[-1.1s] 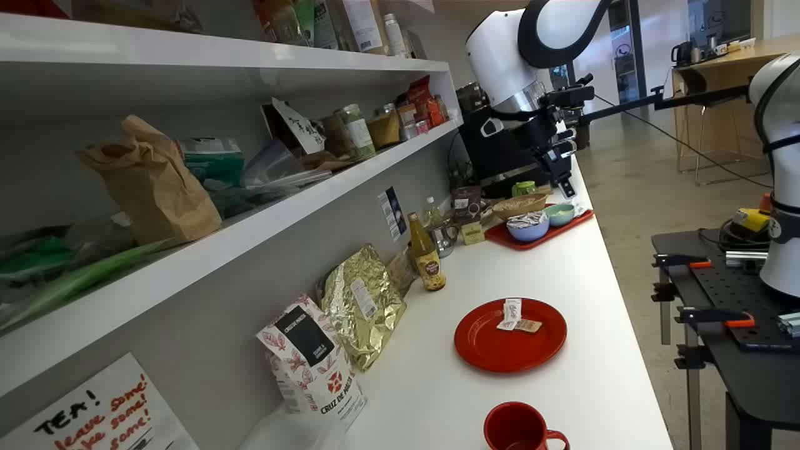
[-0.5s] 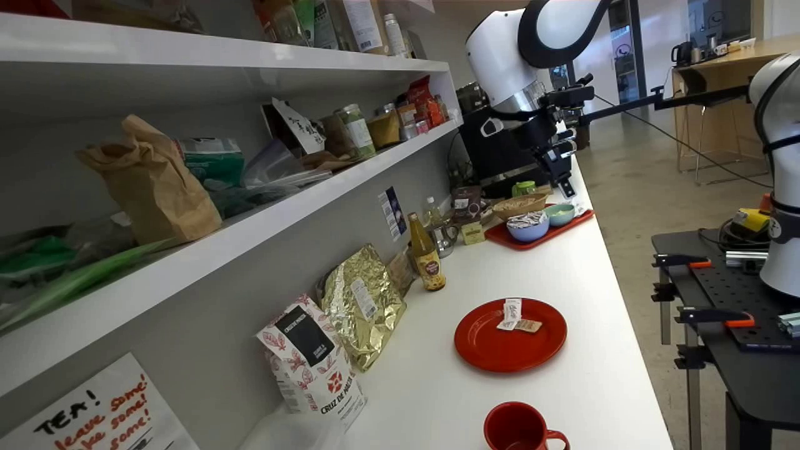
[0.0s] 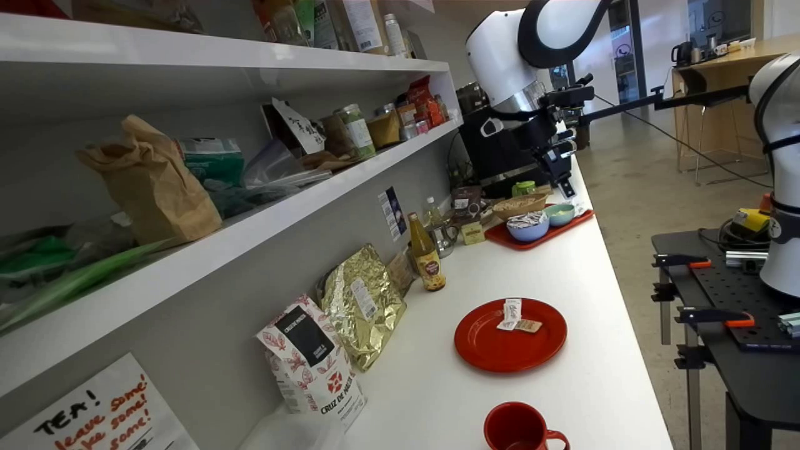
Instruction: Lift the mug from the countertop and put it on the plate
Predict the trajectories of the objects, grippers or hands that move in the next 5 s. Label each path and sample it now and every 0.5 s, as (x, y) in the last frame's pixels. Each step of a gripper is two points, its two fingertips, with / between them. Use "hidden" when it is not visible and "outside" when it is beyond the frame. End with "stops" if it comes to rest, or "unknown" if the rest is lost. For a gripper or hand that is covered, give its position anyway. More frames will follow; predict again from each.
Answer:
red mug: (520, 436) (520, 436) (520, 436) (520, 436) (520, 436) (520, 436) (520, 436) (520, 437) (518, 432) (504, 410) (490, 388)
gripper: (557, 186)/(569, 198) (528, 207)/(543, 221) (508, 265)/(526, 288) (499, 336)/(517, 374) (494, 359)/(506, 400) (499, 359)/(507, 397) (499, 364)/(510, 403) (511, 381)/(526, 424) (528, 407)/(539, 434) (530, 419)/(532, 423) (500, 389)/(501, 392)

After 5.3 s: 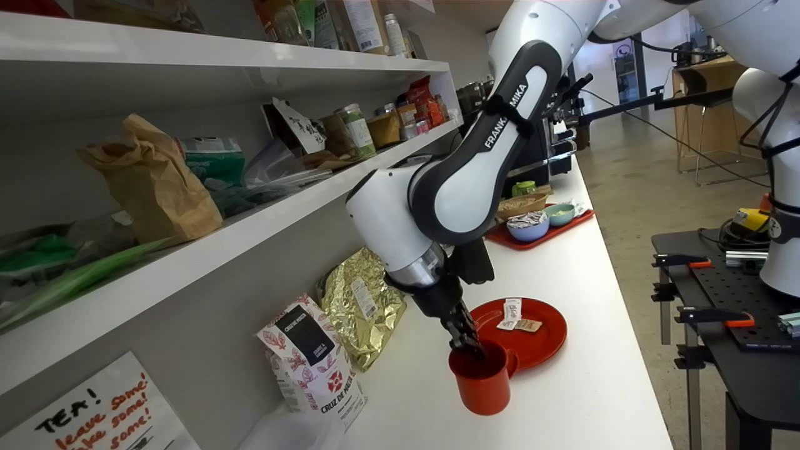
red mug: (482, 376) (498, 335) (506, 307) (504, 308) (501, 318) (505, 330) stops
gripper: (482, 353)/(482, 356) (497, 313)/(498, 316) (512, 293)/(512, 295) (510, 288)/(510, 290) (505, 307)/(504, 309) (509, 318)/(509, 320) stops

